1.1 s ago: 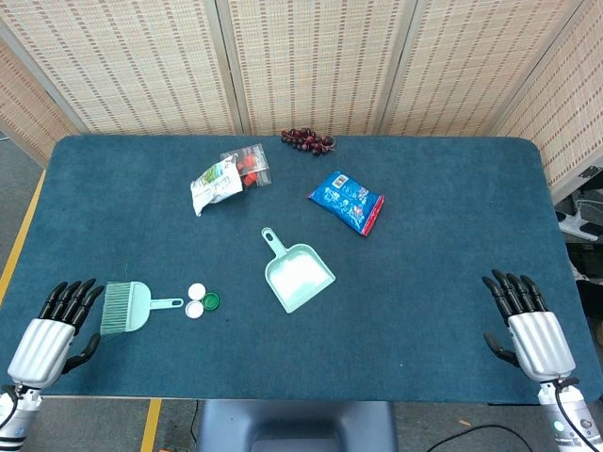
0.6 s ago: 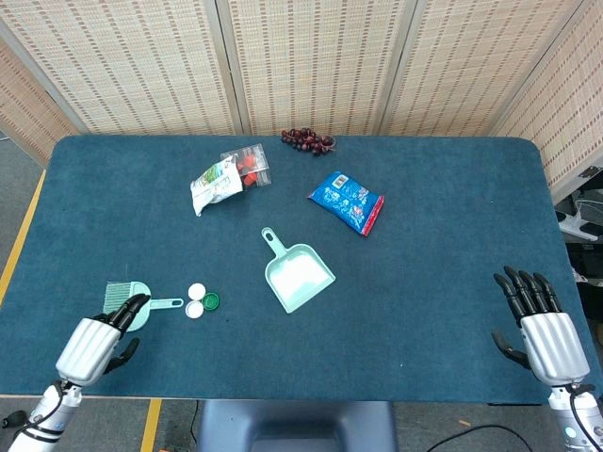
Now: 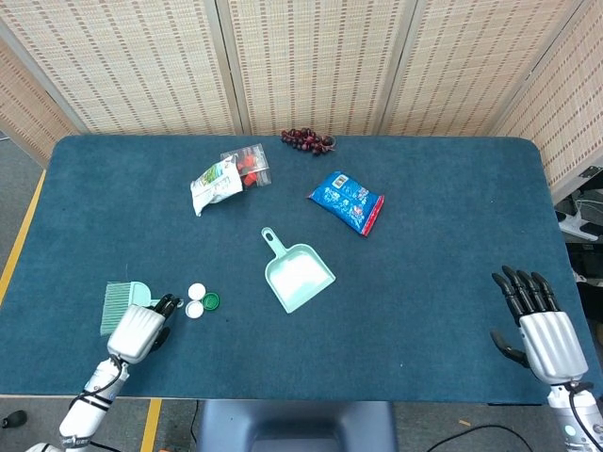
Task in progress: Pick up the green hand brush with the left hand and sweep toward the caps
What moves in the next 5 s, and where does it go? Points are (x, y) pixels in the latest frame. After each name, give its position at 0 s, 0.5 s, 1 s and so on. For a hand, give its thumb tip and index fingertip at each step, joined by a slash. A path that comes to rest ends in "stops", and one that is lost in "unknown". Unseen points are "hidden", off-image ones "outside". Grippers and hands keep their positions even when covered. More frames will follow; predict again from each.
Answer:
green hand brush: (135, 307) (135, 307) (134, 307) (135, 306) (148, 298) (166, 304) (168, 299) (186, 302) (212, 304) (235, 313) (219, 306)
white bottle cap: (197, 291) (197, 291) (197, 291) (197, 291) (197, 291) (197, 291) (197, 291) (201, 292) (220, 295) (245, 296) (256, 297)
white bottle cap: (194, 309) (194, 309) (194, 309) (194, 309) (194, 309) (194, 309) (194, 309) (198, 310) (218, 315) (241, 321) (250, 324)
green bottle cap: (211, 301) (211, 301) (211, 301) (211, 301) (211, 301) (211, 301) (211, 301) (214, 302) (233, 305) (255, 310) (263, 313)
left robot hand: (168, 330)/(179, 300) (168, 316)/(177, 291) (166, 311)/(172, 290) (165, 307)/(170, 288) (171, 304)/(172, 282) (169, 295)/(166, 277) (166, 290)/(161, 270) (189, 296)/(186, 279) (216, 301)/(214, 283) (240, 311)/(239, 293) (228, 309)/(229, 291)
right robot hand: (493, 331)/(494, 275) (491, 334)/(490, 276) (492, 333)/(492, 275) (491, 334)/(490, 277) (489, 335)/(488, 278) (486, 338)/(484, 281) (485, 340)/(482, 282) (485, 340)/(482, 282) (486, 340)/(484, 282) (490, 340)/(491, 281) (491, 341)/(491, 281)

